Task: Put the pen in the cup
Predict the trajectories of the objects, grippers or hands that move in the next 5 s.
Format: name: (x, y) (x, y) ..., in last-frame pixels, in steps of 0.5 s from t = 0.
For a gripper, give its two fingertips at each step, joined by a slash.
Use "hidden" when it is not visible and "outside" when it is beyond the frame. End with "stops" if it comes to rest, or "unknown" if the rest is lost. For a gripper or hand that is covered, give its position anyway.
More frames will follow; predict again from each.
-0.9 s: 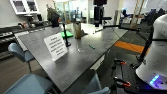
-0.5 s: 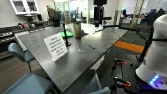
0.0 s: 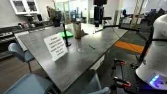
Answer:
gripper: (99, 24)/(97, 27) (99, 24)/(96, 27) (96, 23)/(90, 23) (97, 28)/(90, 29) (95, 34)/(89, 36) (95, 34)/(89, 36) (94, 40)/(89, 42) (95, 44)/(90, 46) (92, 45)/(88, 48) (91, 46)/(88, 47) (90, 46)/(89, 46)

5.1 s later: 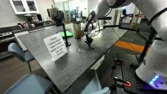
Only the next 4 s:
green pen: (91, 47) (86, 45) (83, 40) (79, 41) (79, 41) (78, 43) (78, 45) (77, 47) (77, 47)
clear glass cup: (80, 47) (80, 47) (80, 47) (78, 48) stops
gripper: (90, 46)/(89, 46) (84, 43)/(83, 44) (82, 37)/(81, 37) (77, 38)/(77, 39) (77, 37)/(76, 37) (74, 37)/(74, 37) (75, 40)/(75, 40) (77, 42)/(75, 43) (80, 40)/(75, 42)

